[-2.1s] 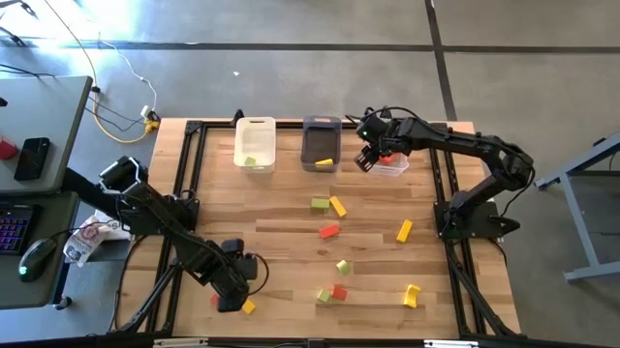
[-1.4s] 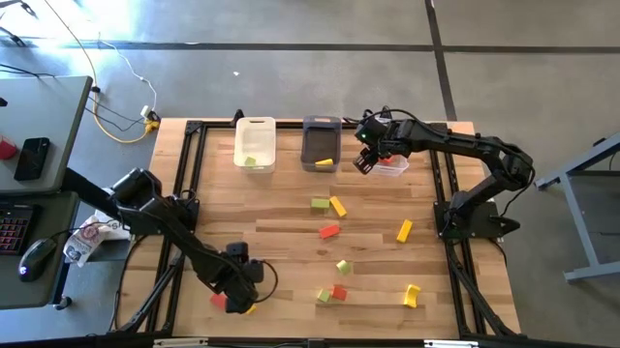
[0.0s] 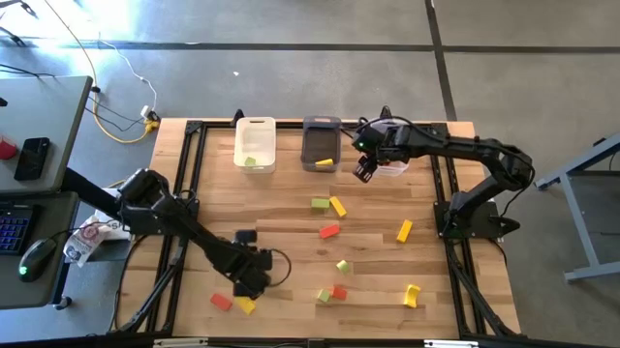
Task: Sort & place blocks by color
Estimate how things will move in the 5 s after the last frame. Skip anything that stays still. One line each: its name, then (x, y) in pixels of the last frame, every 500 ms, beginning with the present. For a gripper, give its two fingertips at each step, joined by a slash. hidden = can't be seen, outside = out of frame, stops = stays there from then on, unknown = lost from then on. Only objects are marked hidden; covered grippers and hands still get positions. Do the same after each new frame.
robot's left gripper: (255, 258)/(254, 265) (269, 213)/(269, 220) (266, 162)/(268, 168) (261, 137)/(264, 143) (257, 143)/(259, 148) (254, 141)/(258, 151) (254, 140)/(259, 151) (257, 136)/(262, 148) (251, 146)/(257, 158) (250, 165)/(255, 178) (250, 177)/(254, 191)
robot's right gripper: (364, 162)/(370, 155) (363, 177)/(368, 169) (358, 187)/(363, 180) (355, 194)/(361, 187) (354, 194)/(360, 187) (351, 202)/(358, 196) (350, 205)/(356, 197) (339, 204)/(348, 194) (337, 211)/(347, 202) (335, 211)/(344, 203) (337, 213)/(343, 208)

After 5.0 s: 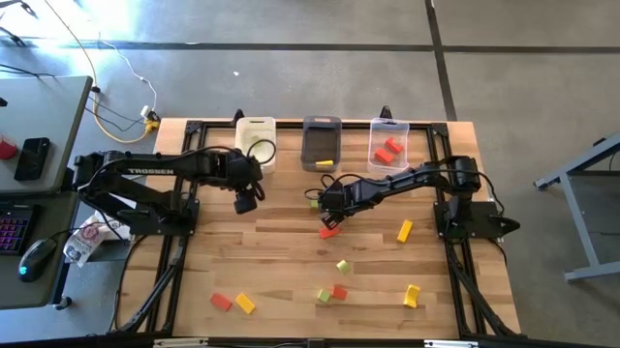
yellow block: hidden hidden hidden (324, 156) (324, 139) (322, 141) (322, 144) (322, 146) (324, 150) (326, 155) hidden
robot's left gripper: (250, 177)/(254, 191) (250, 178)/(254, 191) (250, 178)/(255, 191) (253, 177)/(258, 190) (255, 179)/(260, 192) (256, 194)/(259, 208) (248, 224)/(246, 239) (236, 246)/(233, 262) (231, 254)/(227, 269) (224, 260)/(221, 276) (214, 275)/(207, 291)
robot's right gripper: (337, 213)/(343, 208) (342, 209)/(344, 207) (338, 191)/(340, 188) (327, 167)/(330, 164) (325, 144)/(328, 141) (325, 150)/(328, 147) (325, 153)/(327, 151) (325, 154)/(328, 151) (322, 151)/(330, 144) (311, 158)/(320, 150) (304, 166)/(312, 159)

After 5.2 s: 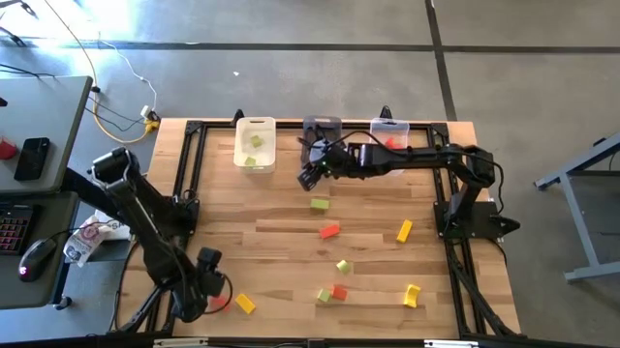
red block: (221, 302) (224, 303) hidden hidden (231, 290) (250, 269) (269, 252) (287, 235) (292, 236) (297, 237) (298, 237)
robot's left gripper: (213, 283)/(206, 298) (218, 294)/(211, 309) (222, 292)/(216, 306) (221, 294)/(218, 301) (225, 287)/(223, 294) (248, 264)/(246, 270) (267, 248)/(265, 254) (287, 234)/(284, 240) (297, 236)/(294, 242) (298, 237)/(294, 242) (301, 228)/(296, 238)
robot's right gripper: (303, 168)/(311, 160) (303, 169)/(312, 162) (304, 172)/(313, 165) (301, 196)/(307, 186) (302, 229)/(305, 217) (306, 243)/(305, 229) (305, 247)/(300, 234) (304, 247)/(298, 235) (301, 246)/(295, 234) (298, 240)/(296, 237) (302, 235)/(301, 233)

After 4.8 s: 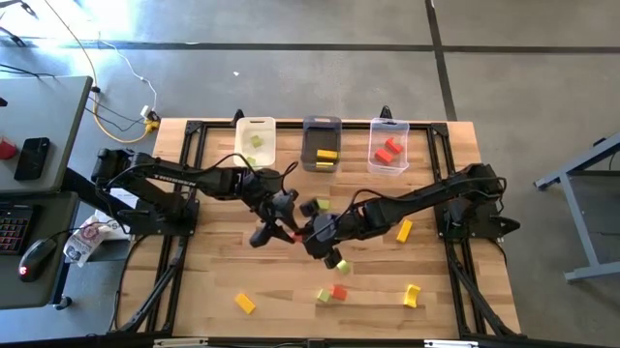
red block: (298, 237) hidden hidden hidden hidden hidden hidden (388, 141) (388, 142) (387, 142) hidden
robot's left gripper: (299, 234)/(295, 242) (302, 223)/(297, 236) (295, 201)/(294, 215) (290, 199)/(291, 213) (286, 206)/(285, 220) stops
robot's right gripper: (299, 237)/(298, 235) (311, 228)/(311, 226) (336, 198)/(336, 197) (364, 162)/(364, 161) (384, 138)/(385, 137) (380, 139)/(381, 139) (383, 139)/(384, 138) (384, 142)/(385, 141) (385, 140)/(390, 138) (387, 147)/(394, 143) (388, 153)/(394, 147)

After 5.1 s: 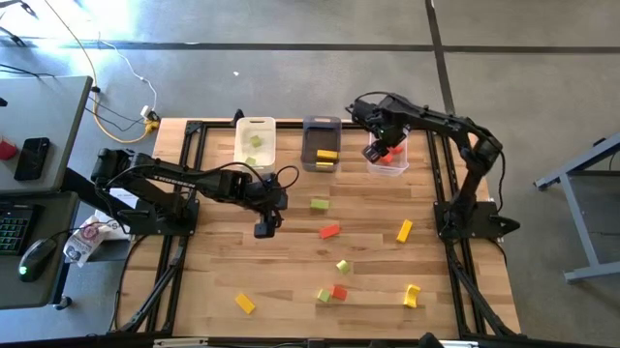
yellow block: (404, 230) (404, 230) (404, 230) (404, 230) hidden hidden hidden hidden hidden (369, 218) (357, 209)
robot's left gripper: (283, 205)/(283, 219) (283, 205)/(283, 219) (283, 205)/(283, 219) (283, 205)/(283, 219) (283, 205)/(283, 219) (283, 205)/(284, 219) (287, 205)/(288, 218) (287, 205)/(288, 218) (287, 205)/(288, 218) (293, 202)/(298, 213) (307, 195)/(313, 204)
robot's right gripper: (386, 153)/(393, 148) (385, 171)/(390, 164) (398, 202)/(401, 193) (404, 219)/(404, 209) (407, 229)/(401, 220) (412, 236)/(404, 228) (413, 234)/(404, 227) (414, 232)/(406, 226) (408, 227)/(405, 224) (391, 219)/(389, 216) (366, 209)/(366, 205)

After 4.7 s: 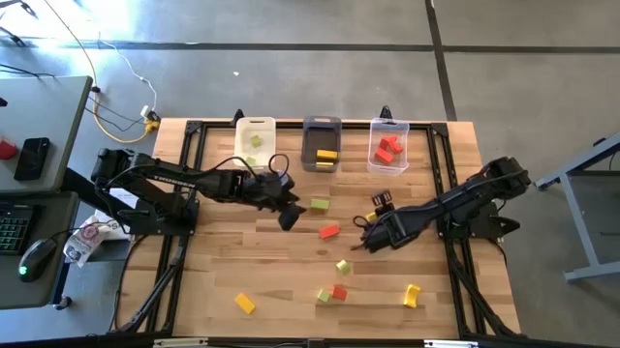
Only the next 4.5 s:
yellow block: (369, 218) (349, 203) (334, 186) (327, 178) (324, 176) (320, 178) (316, 182) (311, 177) (307, 166) (303, 154)
robot's left gripper: (300, 200)/(306, 210) (309, 189)/(316, 199) (313, 176)/(320, 185) (312, 169)/(319, 176) (314, 174)/(319, 188) (312, 176)/(315, 191) (317, 178)/(319, 194) (317, 183)/(318, 188) (316, 179)/(317, 184) (308, 155)/(309, 160)
robot's right gripper: (382, 215)/(380, 212) (357, 205)/(356, 201) (334, 187)/(334, 183) (331, 173)/(331, 169) (328, 175)/(329, 171) (324, 184)/(324, 180) (318, 188)/(317, 183) (318, 186)/(318, 181) (320, 187)/(319, 177) (328, 181)/(329, 168)

